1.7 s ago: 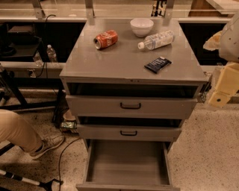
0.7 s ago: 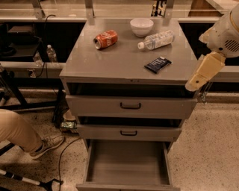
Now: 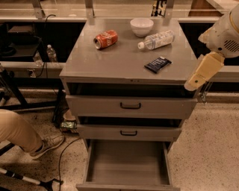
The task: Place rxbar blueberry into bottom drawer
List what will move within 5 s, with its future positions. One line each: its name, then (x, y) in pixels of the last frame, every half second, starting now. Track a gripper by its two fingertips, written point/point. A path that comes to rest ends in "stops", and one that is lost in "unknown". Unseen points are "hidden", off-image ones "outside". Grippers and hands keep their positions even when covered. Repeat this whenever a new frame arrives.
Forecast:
robot gripper with yellow fingers: (188, 88)/(188, 81) (180, 80)/(181, 73) (170, 74)/(171, 68) (161, 71)/(162, 65) (155, 69)/(156, 63) (152, 70)/(152, 64) (150, 72)/(150, 65) (148, 73)/(149, 66) (147, 73)/(148, 66) (147, 72)/(148, 66) (147, 70)/(148, 66)

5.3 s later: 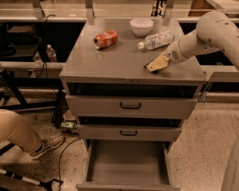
dark blue rxbar snack bar: (157, 65) (157, 65) (157, 65) (164, 63) (171, 61) (178, 66) (184, 85) (182, 103) (181, 107) (173, 132) (170, 142)
robot gripper with yellow fingers: (147, 69)/(148, 66) (148, 68)/(148, 66) (148, 68)/(148, 66) (154, 65)/(155, 64) (161, 63)/(161, 61) (167, 67)/(168, 65) (173, 85)/(174, 82) (172, 102)/(172, 100) (171, 107)/(172, 105) (165, 131)/(166, 130) (163, 141)/(164, 140)

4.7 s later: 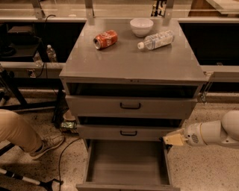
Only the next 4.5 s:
dark blue rxbar snack bar: (170, 141) (170, 143) (171, 146) (164, 155) (161, 160) (160, 163) (159, 164) (156, 167) (149, 175) (149, 175)
robot gripper with yellow fingers: (163, 140)/(164, 138) (163, 142)/(164, 141) (164, 145)/(164, 143) (158, 154)/(159, 153) (156, 159)/(156, 158) (154, 161)/(155, 160) (153, 163)/(154, 161) (152, 164)/(153, 162) (150, 166)/(151, 163) (153, 166)/(153, 163)

